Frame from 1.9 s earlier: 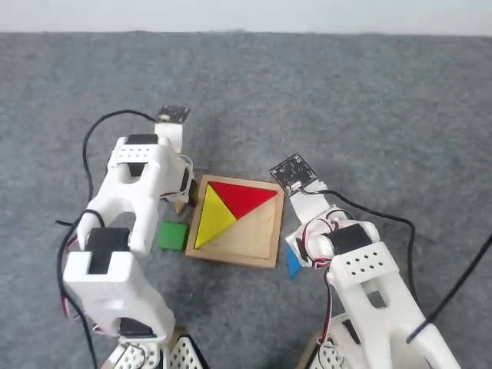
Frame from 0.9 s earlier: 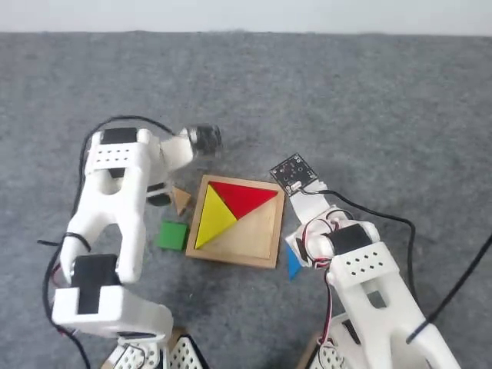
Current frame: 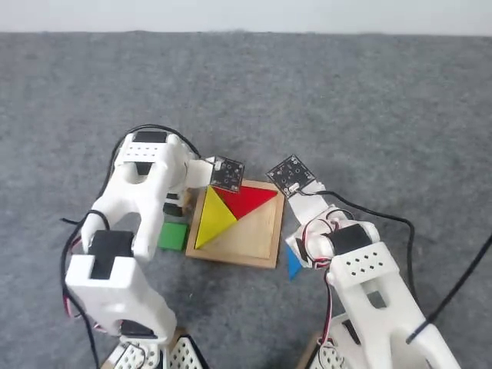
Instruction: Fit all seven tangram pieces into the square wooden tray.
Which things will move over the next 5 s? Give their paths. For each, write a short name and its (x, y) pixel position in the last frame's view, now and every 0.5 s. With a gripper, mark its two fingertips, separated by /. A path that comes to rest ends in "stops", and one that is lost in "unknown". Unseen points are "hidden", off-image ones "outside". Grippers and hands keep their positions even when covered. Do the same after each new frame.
small tan triangle: (181, 199) (181, 199) (181, 199) (181, 199) (180, 199) (179, 201) (179, 203) (180, 205) (180, 208) stops
left gripper: (175, 216)/(177, 189) (185, 217)/(178, 189) (183, 217)/(178, 189) (180, 217)/(178, 189) (177, 217)/(178, 189) (174, 215)/(176, 191) (174, 216)/(176, 193) (176, 222)/(179, 196) (176, 216)/(177, 197) (174, 211)/(175, 197) (174, 211)/(175, 197)

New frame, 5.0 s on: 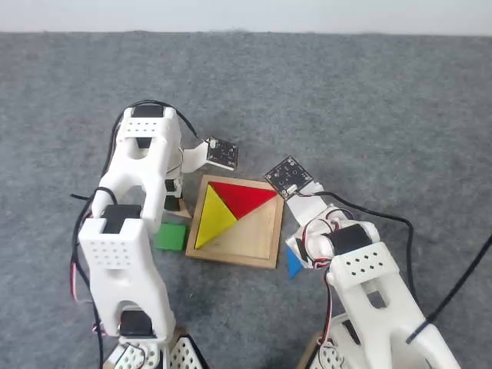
small tan triangle: (179, 209) (181, 211) (181, 198) (180, 189) (180, 188) (179, 187) (181, 183) (184, 177) (187, 181) (193, 188) (198, 186)
left gripper: (174, 211)/(175, 197) (176, 219)/(175, 200) (177, 208)/(173, 189) (177, 201)/(172, 181) (175, 200)/(175, 178) (174, 198)/(177, 175) (174, 194)/(183, 169) (173, 185)/(179, 164) (175, 187)/(180, 167) (180, 192)/(182, 172) (186, 191)/(189, 173)

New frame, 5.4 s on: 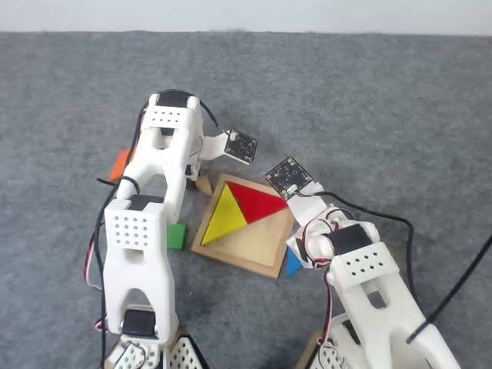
square wooden tray: (247, 224) (251, 227) (261, 234) (267, 238) stops
large red triangle: (254, 203) (259, 205) (270, 212) (277, 215) stops
large yellow triangle: (224, 218) (229, 219) (238, 225) (244, 228) stops
small tan triangle: (203, 185) (206, 187) (213, 197) (216, 201) (217, 198) (219, 198) (223, 189) stops
small blue triangle: (294, 263) (294, 263) (303, 268) (309, 271) stops
left gripper: (191, 190)/(194, 174) (191, 190)/(194, 175) (194, 201)/(196, 184) (194, 216)/(194, 192) (195, 223)/(193, 194) (208, 211)/(209, 186) (215, 197)/(219, 179) (215, 196)/(220, 178) (215, 201)/(218, 178) (219, 202)/(218, 179) (222, 199)/(218, 180)
right gripper: (304, 240)/(315, 232) (305, 240)/(316, 232) (313, 237)/(324, 230) (321, 233)/(333, 228) (325, 232)/(337, 227) stops

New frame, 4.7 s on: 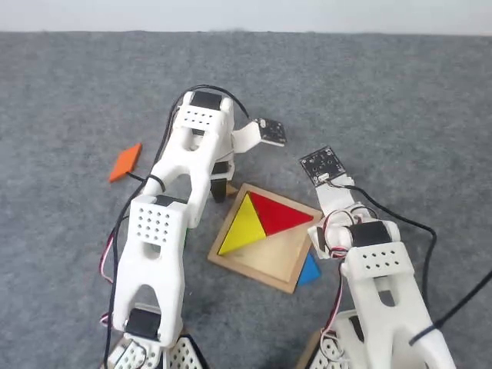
small tan triangle: (225, 188) (224, 187) (224, 187) (226, 184) (230, 199) (233, 214) (237, 228) (250, 257) stops
left gripper: (220, 202)/(218, 179) (224, 198)/(218, 180) (224, 197)/(218, 180) (228, 187)/(221, 177) (230, 203)/(224, 192) (232, 220)/(228, 207) (234, 236)/(231, 222) (247, 266)/(248, 251) (250, 271)/(251, 254) (249, 265)/(247, 250) (219, 236)/(207, 224)
right gripper: (325, 232)/(337, 227) (325, 232)/(337, 227) (325, 232)/(337, 227) (325, 232)/(337, 227) (328, 231)/(340, 226) (331, 229)/(343, 224) (334, 228)/(346, 223) (371, 211)/(383, 211) (367, 205)/(380, 204) (367, 205)/(380, 204) (347, 212)/(359, 209)

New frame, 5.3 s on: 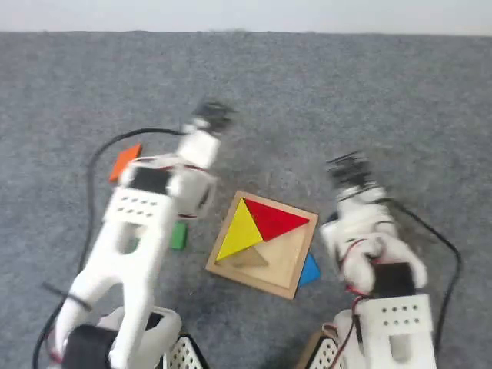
square wooden tray: (264, 244) (264, 244) (264, 244) (258, 246) (257, 247) (257, 248) (257, 247) (240, 233) (223, 218) (228, 220) (231, 220)
large red triangle: (272, 220) (272, 220) (272, 220) (270, 223) (269, 225) (269, 225) (269, 225) (252, 212) (233, 197) (239, 198) (242, 198)
large yellow triangle: (240, 234) (240, 234) (240, 234) (236, 234) (235, 234) (235, 234) (235, 234) (219, 222) (202, 208) (207, 209) (209, 208)
small tan triangle: (250, 259) (250, 259) (249, 260) (230, 264) (226, 264) (226, 264) (226, 264) (212, 250) (197, 235) (201, 235) (202, 235)
green square: (171, 235) (171, 235) (171, 235) (171, 235) (171, 235) (171, 235) (171, 235) (164, 232) (155, 229) stops
left gripper: (198, 216)/(181, 206) (147, 231)/(128, 228) (141, 239)/(124, 237) stops
right gripper: (334, 217)/(346, 211) (282, 252)/(290, 243) (258, 265)/(265, 255) (239, 271)/(245, 260) (249, 261)/(255, 251) (275, 240)/(284, 232) (280, 242)/(289, 233) (271, 225)/(276, 214) (260, 206)/(263, 194) (267, 207)/(270, 195) (278, 206)/(283, 195)

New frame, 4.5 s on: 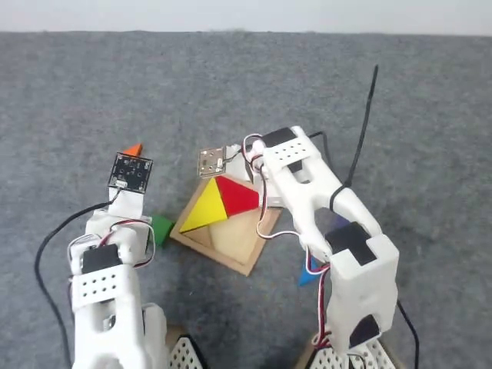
medium purple triangle: (344, 231) (344, 231) hidden (344, 231) (344, 231) (344, 231) (344, 234) (344, 236) stops
left gripper: (143, 241)/(126, 238) (143, 241)/(126, 238) (157, 240)/(140, 234) (152, 231)/(135, 227) (144, 233)/(127, 229) stops
right gripper: (267, 208)/(269, 195) (275, 204)/(280, 193) (320, 235)/(331, 223) (336, 225)/(354, 217) (329, 220)/(351, 211) (330, 220)/(354, 216) (330, 227)/(354, 227) (330, 229)/(356, 232) (330, 233)/(356, 239) (327, 233)/(354, 244) (333, 232)/(356, 240)

